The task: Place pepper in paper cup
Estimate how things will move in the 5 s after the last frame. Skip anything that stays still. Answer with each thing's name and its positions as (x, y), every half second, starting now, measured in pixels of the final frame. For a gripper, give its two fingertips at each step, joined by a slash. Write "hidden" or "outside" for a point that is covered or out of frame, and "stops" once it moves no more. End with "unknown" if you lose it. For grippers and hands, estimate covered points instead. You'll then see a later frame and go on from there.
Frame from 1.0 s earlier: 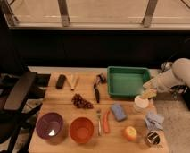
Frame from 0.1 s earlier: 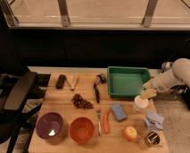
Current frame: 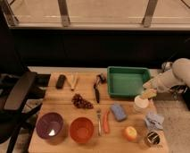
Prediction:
robot's right gripper: (141, 99)/(144, 86) (141, 99)/(144, 86) (141, 98)/(143, 86) (141, 103)/(134, 89) (139, 107)/(128, 94) (138, 108)/(127, 95) (131, 110)/(119, 97) (121, 118)/(107, 107) (116, 123)/(102, 112) (114, 123)/(101, 113) (112, 125)/(100, 115)

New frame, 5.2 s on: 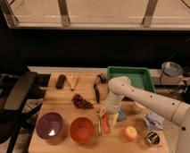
red chili pepper: (106, 121) (107, 120) (109, 116) (117, 100) (127, 91) (135, 93) (145, 98) (150, 100) (149, 100) (146, 100) (144, 99)
robot's right gripper: (112, 126)/(100, 117) (109, 125)/(105, 121) (110, 117)/(109, 116) (119, 99)/(118, 98) (129, 91)/(129, 90) (138, 93)/(137, 92) (148, 98)/(147, 97) (157, 102)/(156, 101) (153, 101)/(152, 99) (150, 102)/(149, 97) (151, 107)/(145, 91)

